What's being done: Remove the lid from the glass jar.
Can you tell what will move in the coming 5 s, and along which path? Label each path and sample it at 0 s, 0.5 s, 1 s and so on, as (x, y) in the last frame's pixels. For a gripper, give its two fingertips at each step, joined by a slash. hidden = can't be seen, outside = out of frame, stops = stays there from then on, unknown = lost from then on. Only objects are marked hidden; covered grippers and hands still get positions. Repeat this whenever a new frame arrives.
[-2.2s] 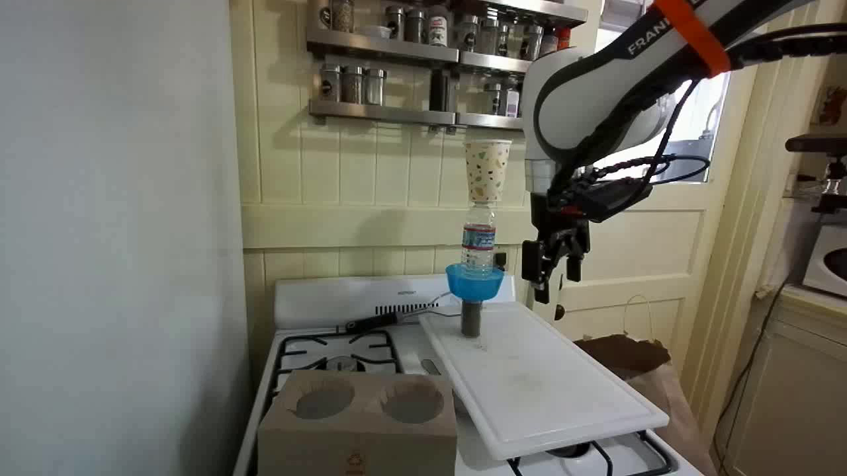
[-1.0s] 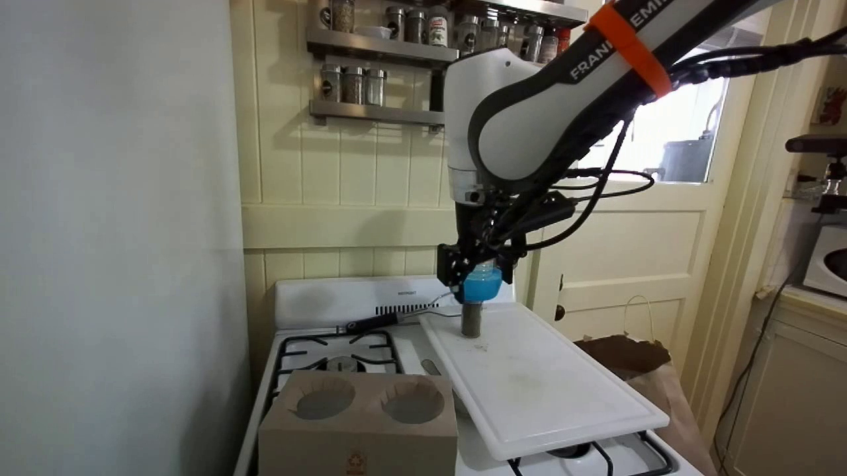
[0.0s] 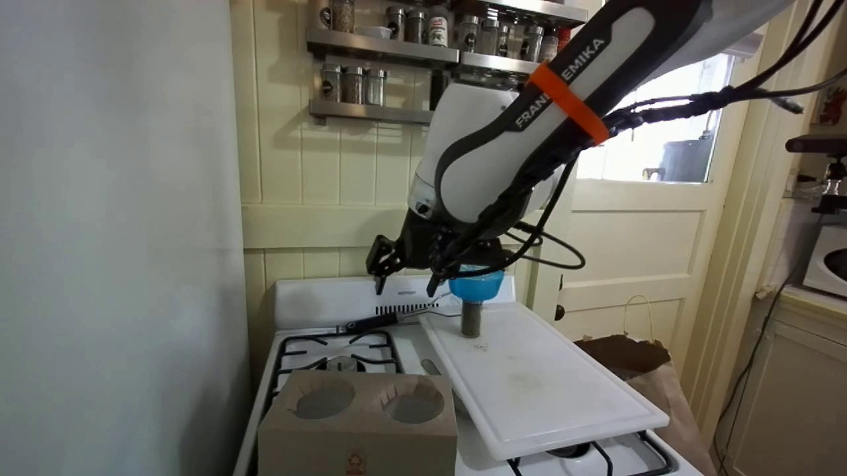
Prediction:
round silver metal lid: hidden hidden hidden hidden hidden hidden hidden hidden (311, 372) (309, 339) (318, 310)
gripper: (426, 293)/(378, 292) (338, 336)/(285, 319) (374, 340)/(323, 324) (393, 336)/(342, 322) (369, 350)/(318, 335) (354, 366)/(301, 353) (339, 385)/(284, 373) (323, 393)/(282, 384) (323, 382)/(293, 376) (321, 349)/(292, 342) (327, 317)/(299, 309)

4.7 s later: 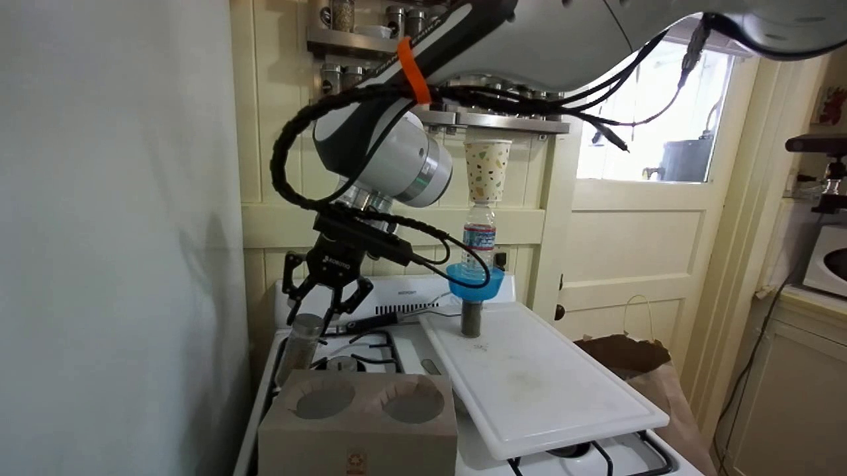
round silver metal lid: (308, 324) (326, 301) (340, 309) (344, 317) (352, 330) (370, 342) (395, 330) (422, 326) (466, 343) (520, 340) (539, 335)
gripper: (320, 333)/(292, 326) (340, 309)/(312, 300) (353, 318)/(325, 310) (356, 324)/(327, 316) (363, 339)/(334, 333) (379, 360)/(348, 356) (402, 329)/(377, 324) (417, 313)/(395, 305) (463, 351)/(441, 352) (515, 351)/(494, 360) (539, 336)/(520, 343)

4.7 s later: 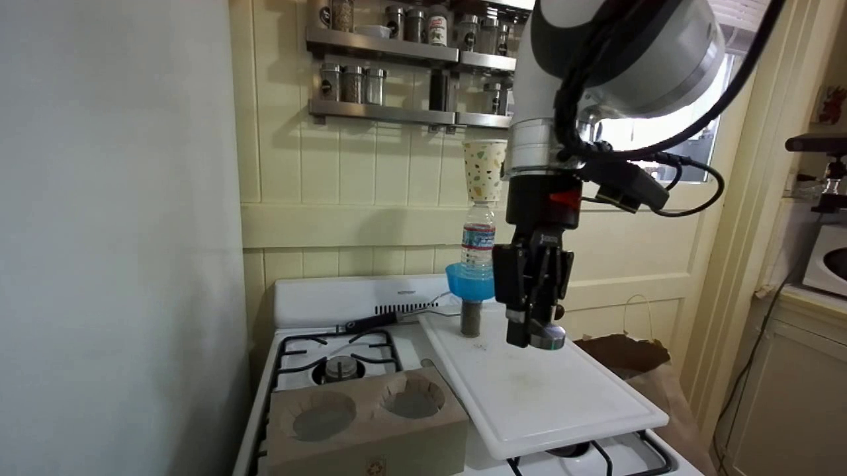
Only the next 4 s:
round silver metal lid: (545, 336) (534, 335) (523, 333) (534, 343) (545, 353) (553, 367) (544, 386) (536, 391) (533, 393)
gripper: (538, 339)/(519, 347) (539, 337)/(520, 344) (524, 335)/(497, 338) (559, 325)/(531, 327) (567, 331)/(540, 331) (559, 370)/(533, 371) (549, 386)/(524, 387) (550, 387)/(514, 388) (549, 370)/(502, 372)

